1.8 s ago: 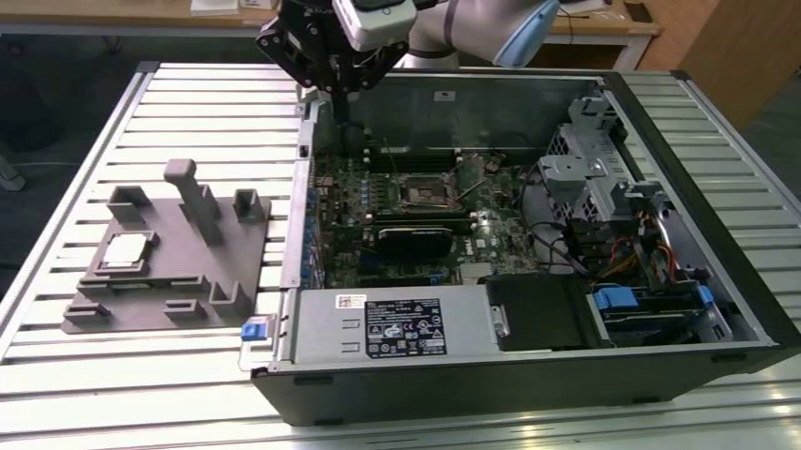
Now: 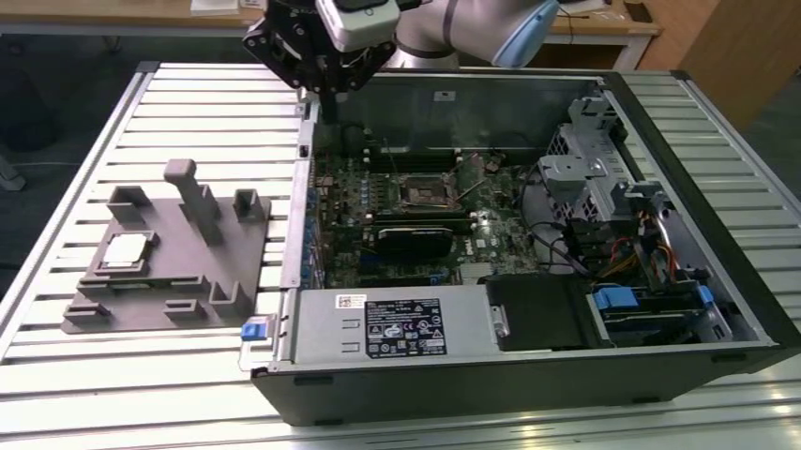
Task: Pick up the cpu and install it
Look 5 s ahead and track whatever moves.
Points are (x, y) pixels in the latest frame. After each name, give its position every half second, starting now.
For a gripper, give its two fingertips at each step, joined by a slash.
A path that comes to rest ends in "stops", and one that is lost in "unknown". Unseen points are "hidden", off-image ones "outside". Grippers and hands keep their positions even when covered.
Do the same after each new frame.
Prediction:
gripper: (335, 133)/(334, 133) (331, 133)/(331, 133) (327, 133)/(327, 133) (323, 133)/(323, 133) (319, 133)/(319, 133) (312, 133)/(312, 133) (306, 133)/(305, 133) (300, 134)/(299, 134) (294, 134)/(294, 134) (289, 134)/(288, 134) (284, 134)/(283, 134)

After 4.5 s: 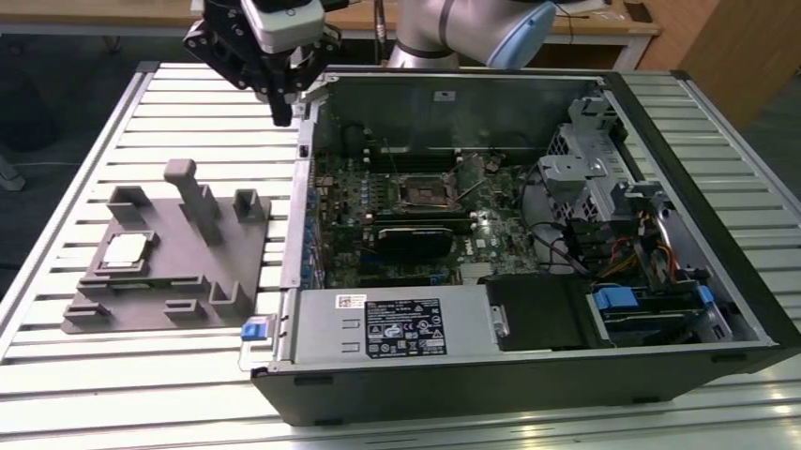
gripper: (289, 134)/(288, 134) (284, 134)/(283, 134) (279, 134)/(278, 134) (274, 134)/(274, 134) (270, 134)/(270, 134) (266, 134)/(265, 134) (261, 134)/(261, 134) (257, 134)/(256, 134) (252, 135)/(251, 135) (246, 135)/(245, 135) (235, 135)/(234, 135)

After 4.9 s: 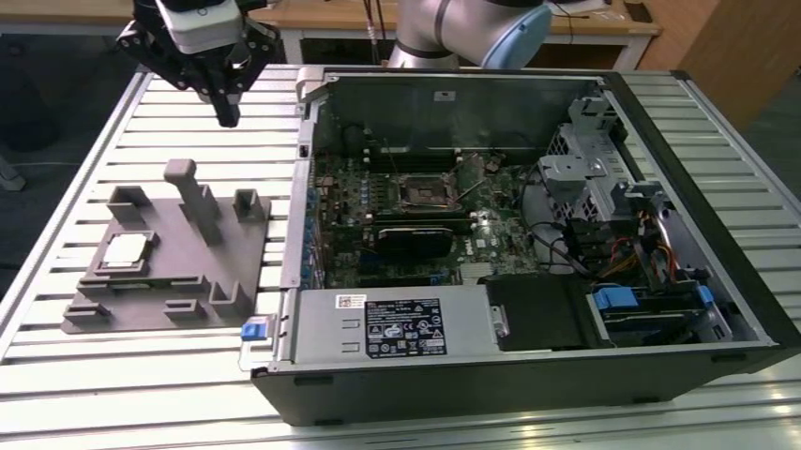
gripper: (237, 135)/(237, 135) (227, 135)/(226, 135) (219, 135)/(218, 135) (211, 135)/(210, 135) (203, 135)/(203, 135) (195, 136)/(195, 135) (187, 136)/(186, 136) (179, 136)/(179, 136) (171, 136)/(171, 136) (160, 136)/(160, 136) (150, 136)/(149, 136)

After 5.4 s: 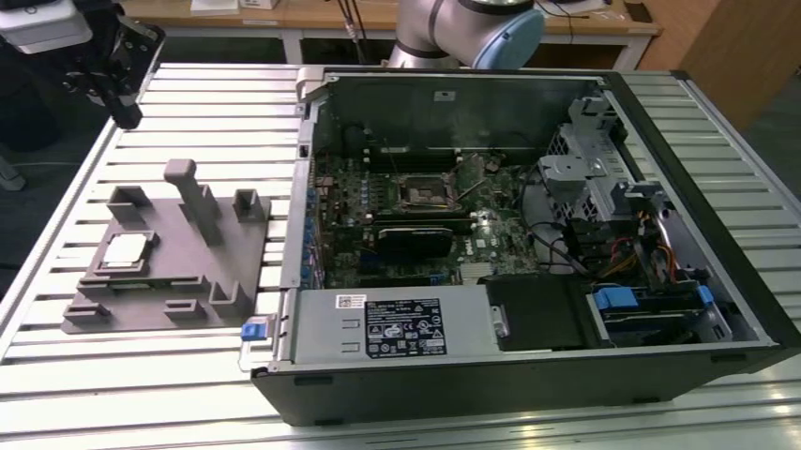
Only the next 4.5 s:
gripper: (142, 137)/(142, 136) (134, 137)/(133, 137) (125, 137)/(125, 137) (118, 137)/(117, 137) (113, 137)/(112, 137) (106, 137)/(105, 137) (96, 138)/(95, 138) (87, 138)/(86, 138) (79, 139)/(78, 139) (72, 139)/(72, 139)

